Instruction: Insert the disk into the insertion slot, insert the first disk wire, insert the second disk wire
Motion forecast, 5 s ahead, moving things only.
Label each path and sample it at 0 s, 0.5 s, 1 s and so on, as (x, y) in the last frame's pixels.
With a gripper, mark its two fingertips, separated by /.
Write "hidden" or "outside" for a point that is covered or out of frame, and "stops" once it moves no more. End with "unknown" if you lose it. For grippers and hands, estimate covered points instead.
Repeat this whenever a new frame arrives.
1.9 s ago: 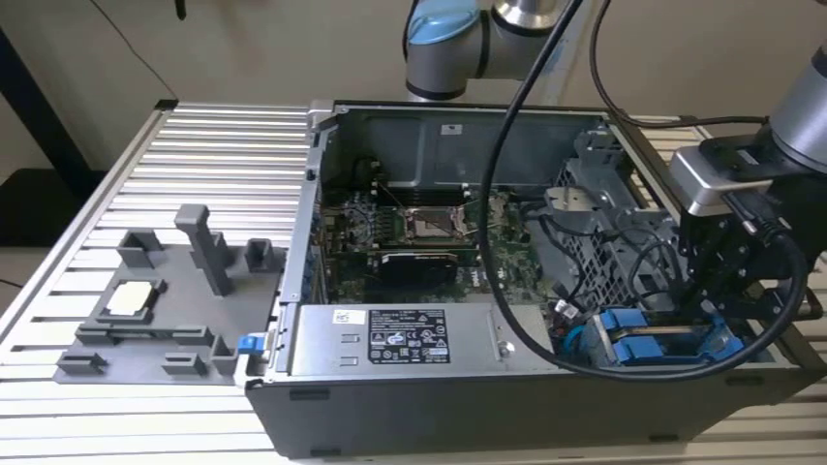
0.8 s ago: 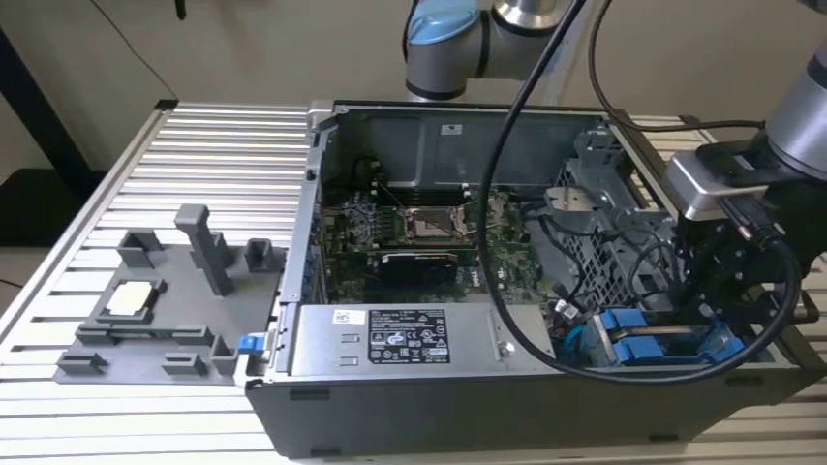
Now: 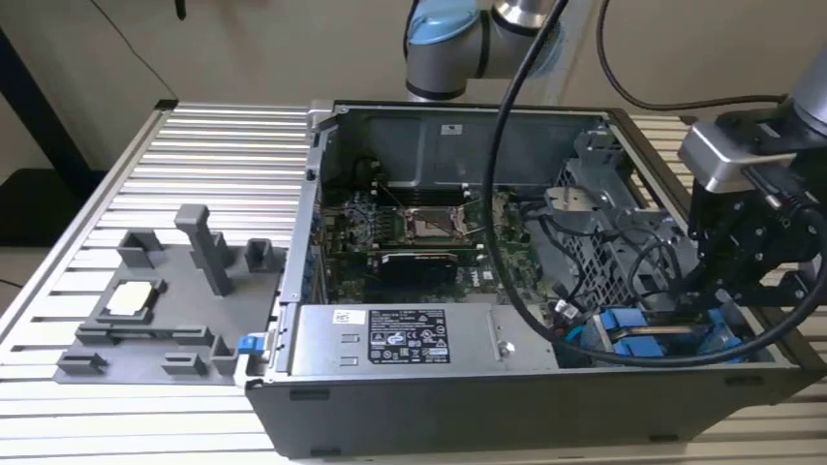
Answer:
gripper: (695, 285)/(706, 301) (706, 273)/(718, 289) (708, 269)/(720, 284) (705, 265)/(717, 280) (701, 257)/(712, 272) (692, 244)/(702, 260) (691, 244)/(700, 259) (688, 243)/(698, 259) (687, 241)/(697, 257) (680, 232)/(689, 247) (674, 225)/(683, 240)

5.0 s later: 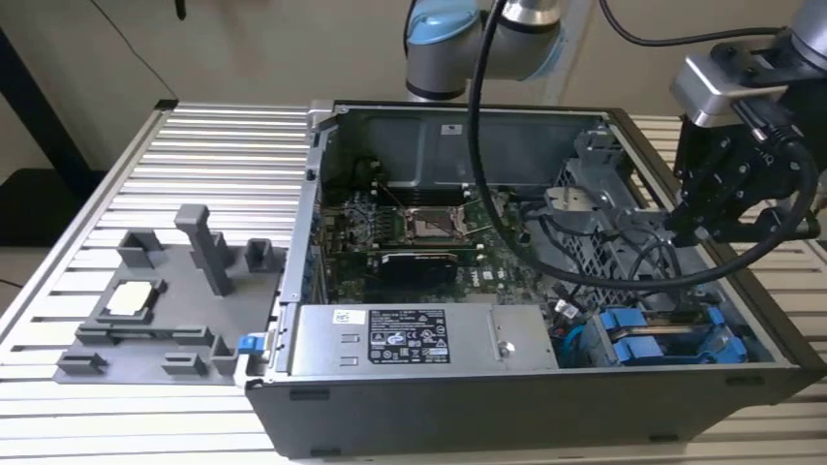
gripper: (674, 225)/(683, 240) (663, 224)/(671, 239) (649, 224)/(658, 239) (634, 223)/(641, 238) (621, 222)/(629, 237) (613, 223)/(620, 237) (604, 222)/(611, 237) stops

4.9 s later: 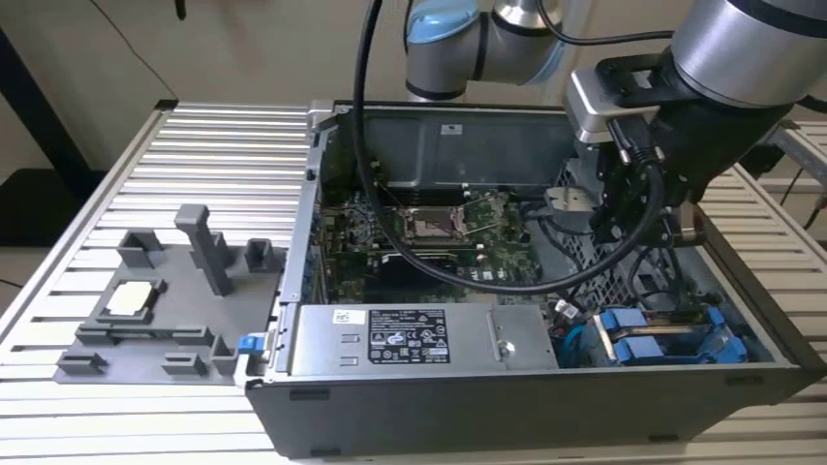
black disk wire: (576, 234) (576, 234) (576, 234) (577, 235) (579, 237) (581, 241) (585, 245) (592, 248) (600, 250) (607, 253) (612, 255)
gripper: (600, 224)/(606, 238) (602, 228)/(605, 234) (602, 228)/(605, 233) (602, 228)/(605, 233) (604, 232)/(606, 237) (609, 245)/(611, 250) (613, 256)/(616, 261) (619, 260)/(622, 265) (631, 265)/(634, 270) (641, 271)/(645, 276) (649, 280)/(652, 285)

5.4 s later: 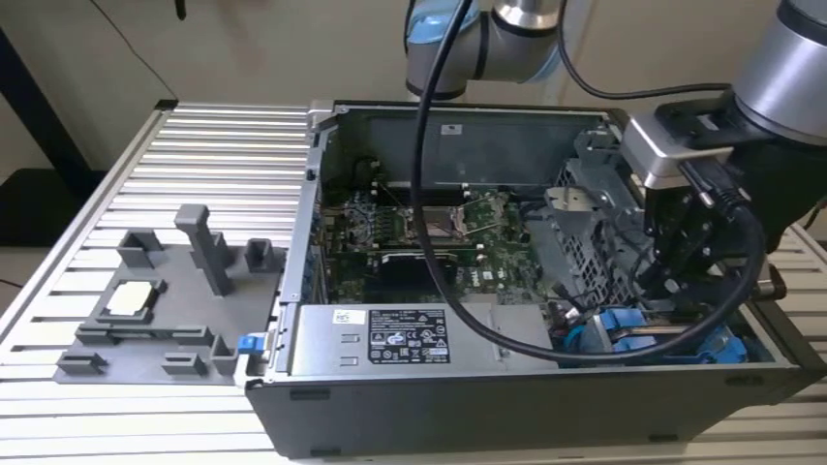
gripper: (654, 285)/(657, 290) (659, 286)/(662, 292) (665, 291)/(668, 296) (666, 295)/(669, 300) (666, 296)/(670, 302) (666, 298)/(669, 304) (666, 300)/(670, 306) stops

